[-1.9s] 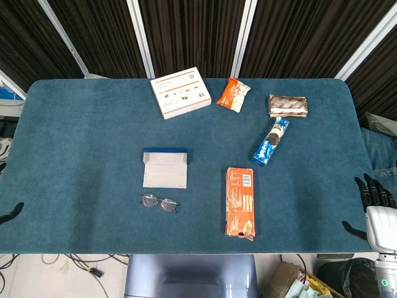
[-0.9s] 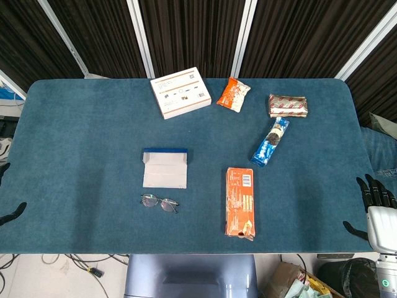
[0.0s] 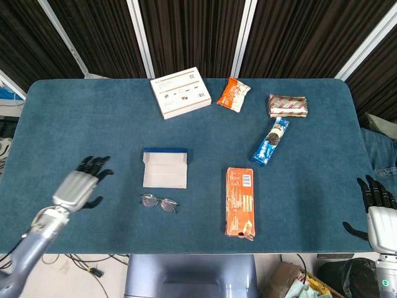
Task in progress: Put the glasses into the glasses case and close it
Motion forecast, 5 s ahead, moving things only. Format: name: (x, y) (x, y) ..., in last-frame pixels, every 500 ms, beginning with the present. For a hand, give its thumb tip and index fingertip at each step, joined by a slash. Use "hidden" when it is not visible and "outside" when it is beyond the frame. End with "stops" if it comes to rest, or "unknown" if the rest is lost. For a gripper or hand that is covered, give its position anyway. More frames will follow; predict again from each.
thin-framed glasses: (159, 203) (159, 203) (159, 203) (159, 203) (159, 203) (159, 203) (158, 197) (162, 185) (161, 173) (161, 165) (162, 162)
left robot hand: (102, 197)/(114, 173) (151, 202)/(159, 188) (157, 200)/(162, 192) (159, 199)/(162, 195) (161, 200)/(162, 198) (161, 201)/(161, 198) (159, 195)/(160, 192) (162, 183)/(162, 180) (160, 171)/(160, 168) (160, 163)/(160, 159) (160, 160)/(160, 156)

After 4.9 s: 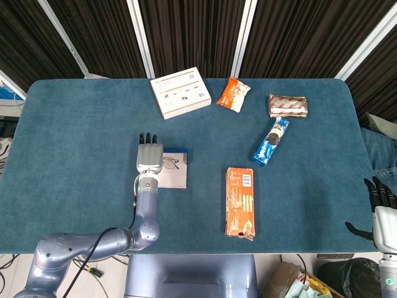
left robot hand: (159, 160)/(159, 156) (161, 160)/(161, 156) (163, 161)/(163, 155) (165, 170)/(167, 155) (158, 183)/(165, 161) (153, 186)/(161, 163) (154, 183)/(161, 160) (158, 182)/(163, 160) (160, 181)/(166, 158) (160, 178)/(166, 155) (161, 178)/(167, 155)

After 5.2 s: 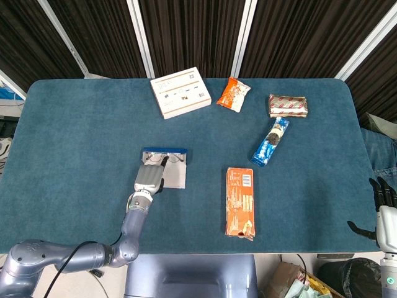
blue folding glasses case: (164, 168) (164, 168) (164, 168) (164, 168) (164, 168) (164, 168) (164, 167) (164, 167) (165, 166) (166, 163) (166, 158)
left robot hand: (163, 179)/(167, 156) (154, 189)/(162, 165) (149, 194)/(158, 160) (157, 196)/(167, 168) (159, 192)/(167, 163) (159, 190)/(167, 160) (161, 188)/(166, 165) (161, 187)/(167, 165) (161, 186)/(167, 162) (161, 182)/(167, 160) (161, 175)/(165, 155)

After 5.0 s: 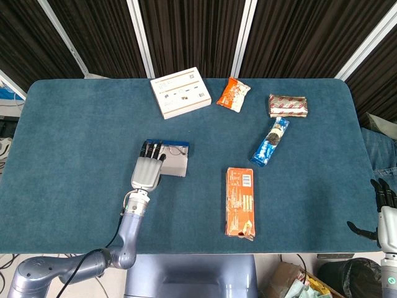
thin-framed glasses: (167, 150) (167, 148) (167, 148) (167, 148) (167, 148) (165, 152) (157, 163) (151, 172) (154, 172) (161, 169) (162, 167)
blue folding glasses case: (166, 158) (167, 153) (167, 151) (167, 153) (167, 153) (164, 157) (156, 168) (151, 174) (155, 173) (162, 169) (163, 168)
left robot hand: (161, 175)/(165, 155) (159, 168)/(164, 149) (160, 163)/(164, 148) (155, 165)/(159, 151) (154, 165)/(158, 153) (151, 168)/(154, 156) (142, 178)/(145, 165) (136, 184)/(139, 172) (141, 181)/(143, 166) (148, 174)/(150, 160) (150, 169)/(151, 153)

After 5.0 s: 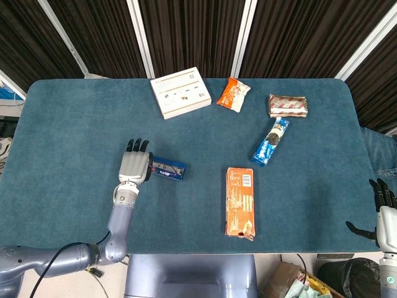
left robot hand: (150, 169)/(151, 153) (153, 165)/(154, 150) (156, 162)/(156, 148) (156, 161)/(157, 147) (156, 165)/(158, 143) (156, 172)/(161, 140) (157, 174)/(165, 145) (159, 176)/(168, 151) (159, 175)/(167, 152) (157, 176)/(166, 149) (151, 176)/(162, 142)

